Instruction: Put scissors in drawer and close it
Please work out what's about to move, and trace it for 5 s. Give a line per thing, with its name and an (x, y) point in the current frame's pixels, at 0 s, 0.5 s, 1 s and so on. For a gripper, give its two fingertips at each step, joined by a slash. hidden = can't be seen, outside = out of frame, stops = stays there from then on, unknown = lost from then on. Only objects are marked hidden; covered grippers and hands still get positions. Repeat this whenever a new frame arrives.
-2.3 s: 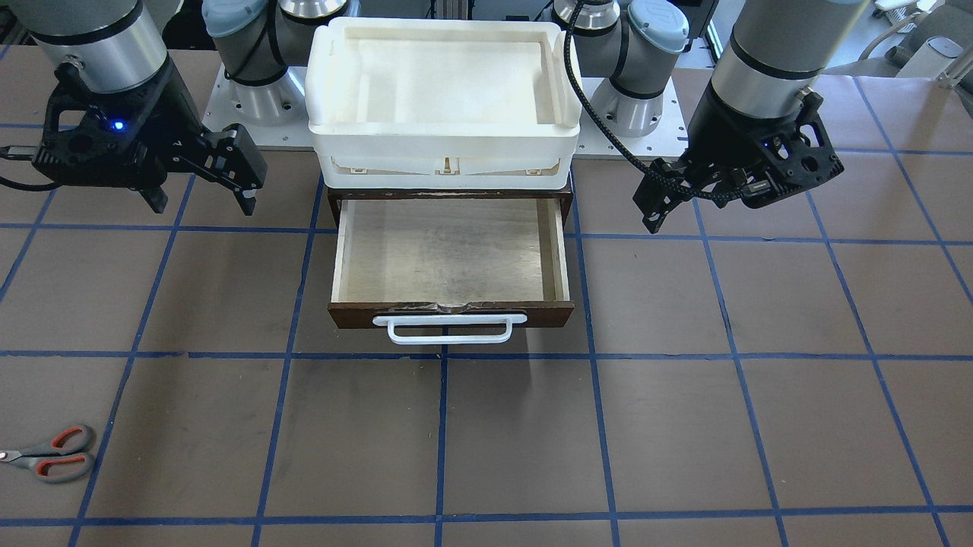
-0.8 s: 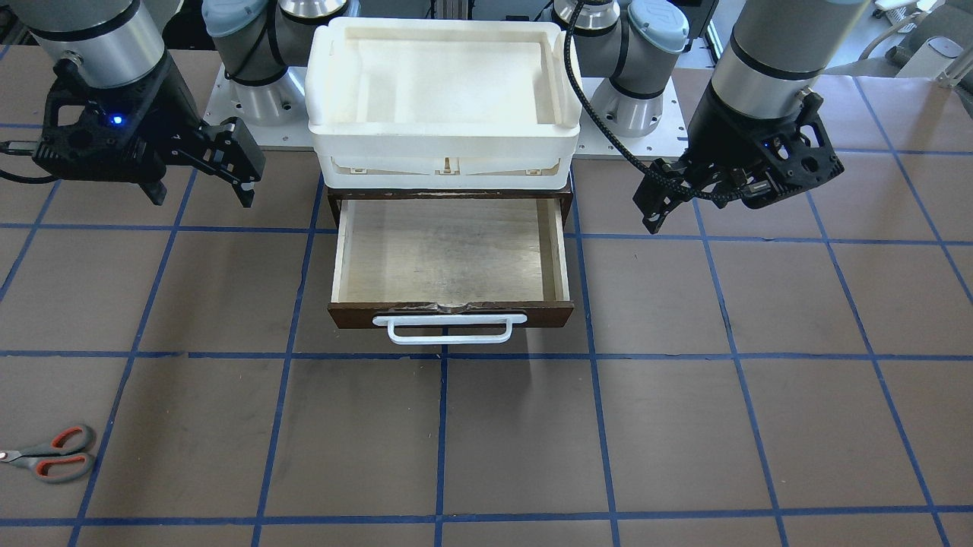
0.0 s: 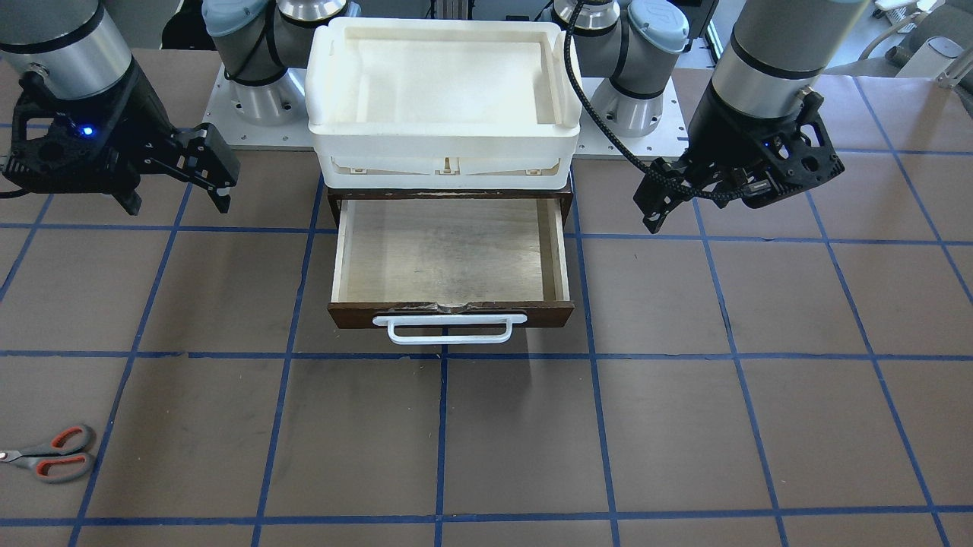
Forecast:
left gripper: (132, 213)/(223, 210) (106, 230)/(199, 215) (57, 272)/(149, 237) (19, 320)/(93, 275) (2, 360)/(48, 318) (0, 387)/(39, 349) (0, 413)/(36, 379) (0, 436)/(36, 402) (0, 452)/(37, 414) (0, 460)/(27, 428) (0, 466)/(18, 441)

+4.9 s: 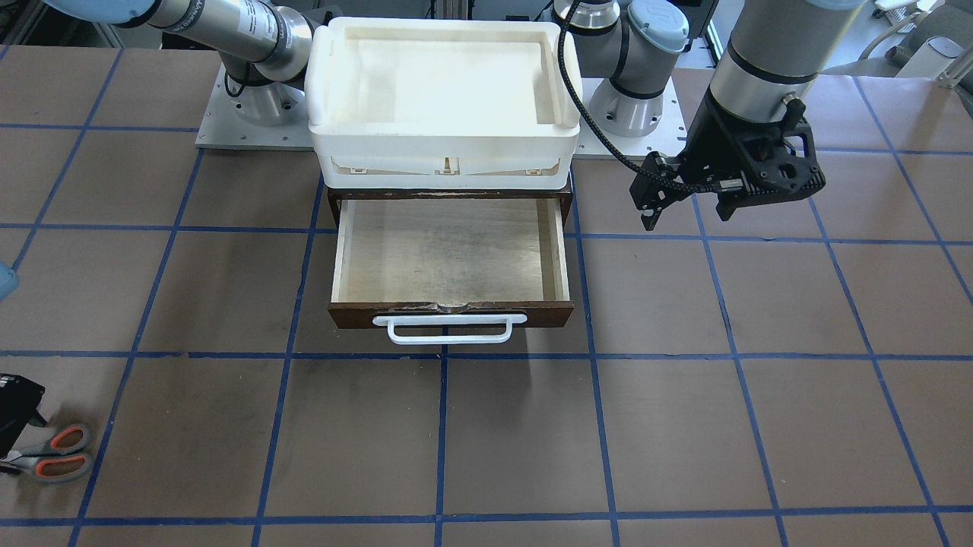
scissors with orange and grey handles: (43, 454) (40, 447) (35, 431) (61, 404) (182, 350) (304, 296) (392, 271) (427, 263) (441, 259) (453, 257) (452, 263)
left gripper: (0, 466)/(18, 441) (3, 458)/(13, 441) (1, 440)/(8, 423) (30, 413)/(34, 396) (149, 363)/(154, 344) (268, 314)/(273, 293) (359, 286)/(363, 266) (399, 277)/(401, 257) (417, 273)/(419, 254) (418, 271)/(426, 250) (351, 272)/(389, 245)
right gripper: (648, 229)/(724, 220) (648, 231)/(724, 222) (648, 231)/(725, 222) (649, 231)/(725, 222) (650, 230)/(725, 221) (651, 230)/(725, 220) (651, 229)/(725, 220) (651, 229)/(725, 220) (651, 229)/(725, 219) (650, 233)/(724, 222) (645, 249)/(721, 238)

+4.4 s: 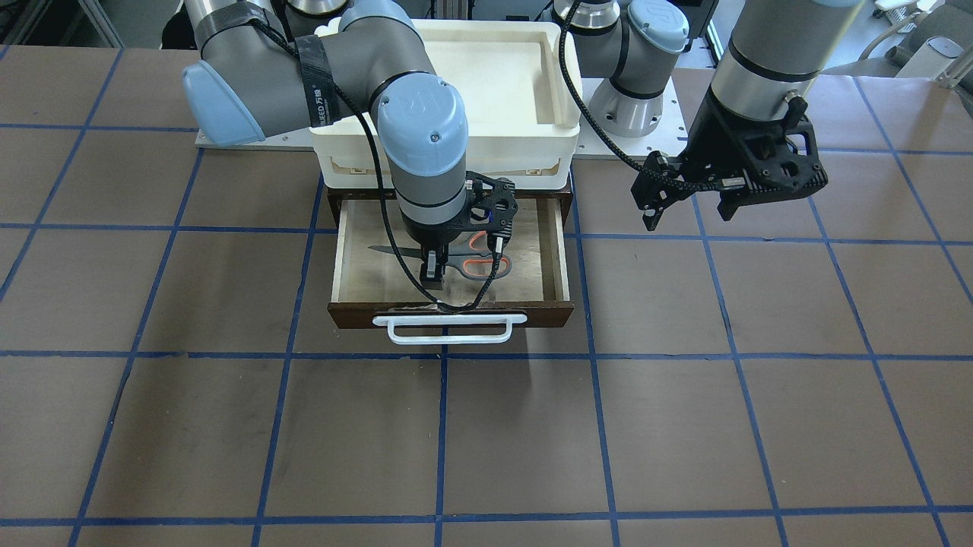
left gripper: (432, 270)/(433, 251) (364, 272)/(397, 246) (297, 273)/(360, 241) (234, 270)/(321, 238) (183, 258)/(275, 244) (151, 246)/(245, 244) (157, 237)/(250, 234) (161, 230)/(252, 227) stops
right gripper: (651, 229)/(725, 219) (646, 246)/(721, 235) (642, 263)/(717, 251) (617, 285)/(692, 275) (531, 327)/(602, 323) (466, 354)/(533, 355) (447, 350)/(506, 352) (436, 346)/(491, 349) (438, 340)/(494, 343) (441, 333)/(497, 336) (443, 326)/(499, 329)

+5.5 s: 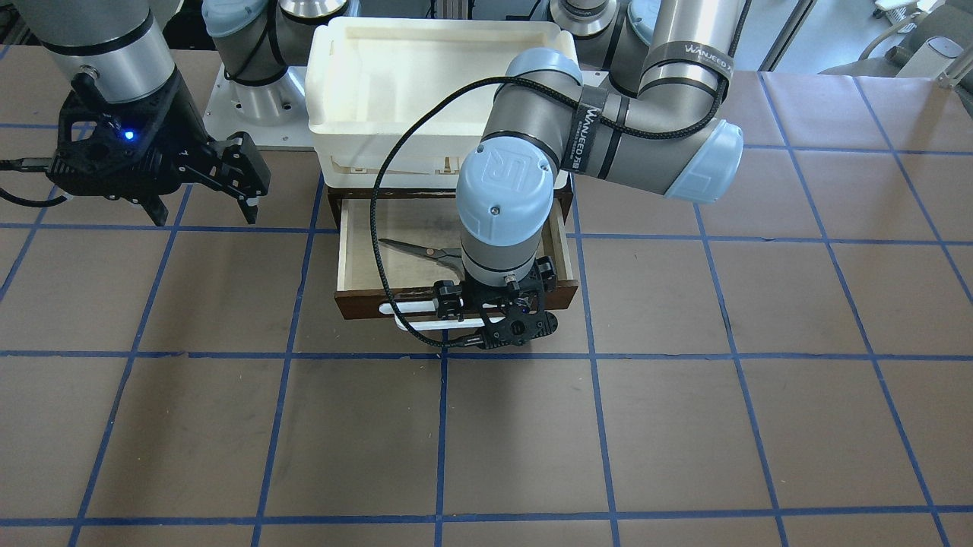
scissors with orange and grey handles: (453, 257) (454, 249) (456, 241) (456, 238) (455, 241) (455, 242) (455, 242) (455, 242) (455, 238) (455, 234) (455, 230)
wooden drawer with white handle: (455, 254) (455, 245) (456, 237) (456, 234) (455, 237) (455, 239) (455, 239) (455, 239) (455, 236) stops
right gripper: (445, 316)/(502, 319) (447, 307)/(504, 310) (448, 298)/(505, 301) (451, 296)/(508, 299) (456, 302)/(512, 305) (456, 309)/(512, 312) (454, 316)/(509, 319) (452, 324)/(507, 327) (453, 318)/(508, 322) (454, 310)/(509, 314) (456, 302)/(511, 307)

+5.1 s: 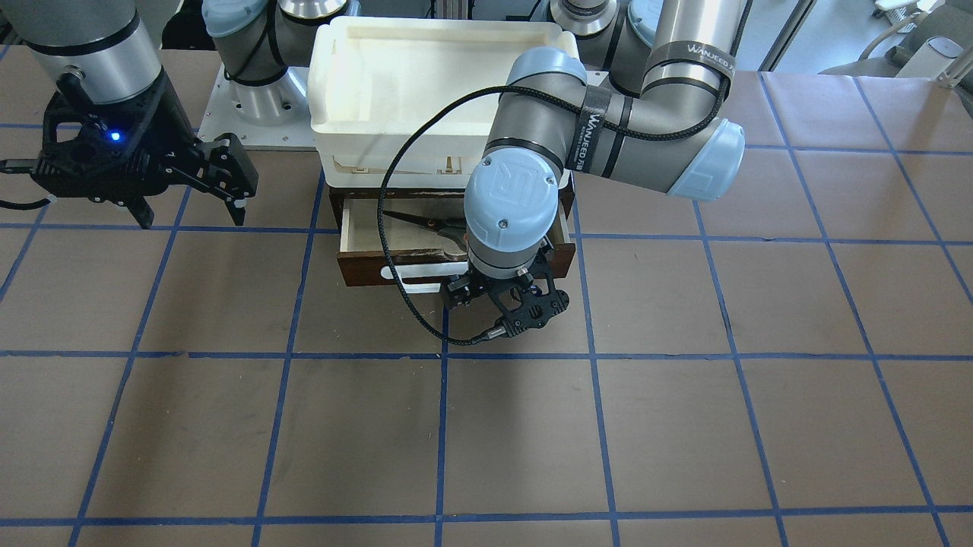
wooden drawer with white handle: (455, 228) (455, 222) (454, 216) (453, 210) (451, 202) stops
right gripper: (456, 301)/(511, 305) (457, 295)/(512, 300) (460, 286)/(514, 290) (462, 275)/(517, 280) (459, 264)/(514, 269) (460, 256)/(515, 261) (466, 255)/(521, 261) (472, 254)/(528, 260) (526, 266)/(589, 266) (581, 273)/(650, 267) (603, 248)/(676, 242)

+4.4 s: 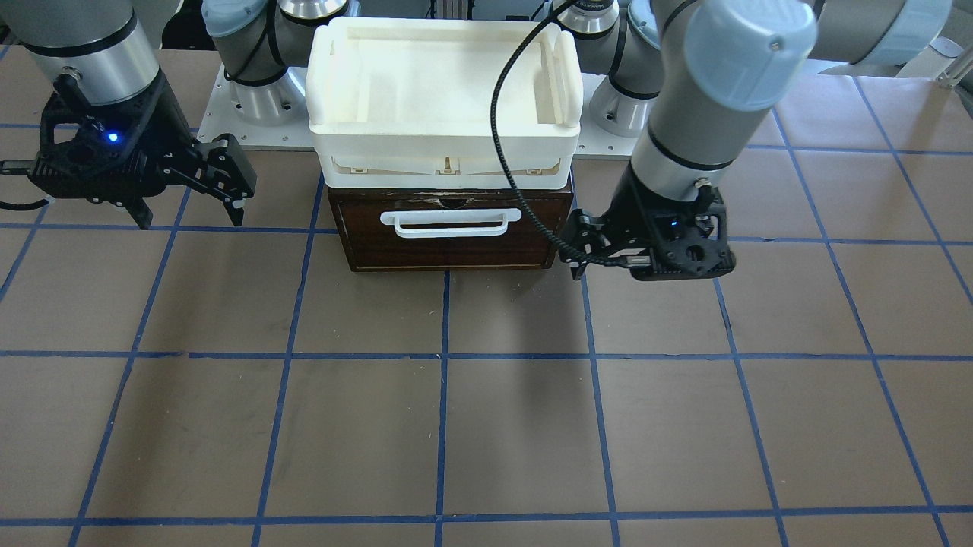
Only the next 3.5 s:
right gripper: (576, 278)/(645, 272) (598, 253)/(671, 247) (620, 229)/(698, 222) (631, 217)/(710, 210) stops

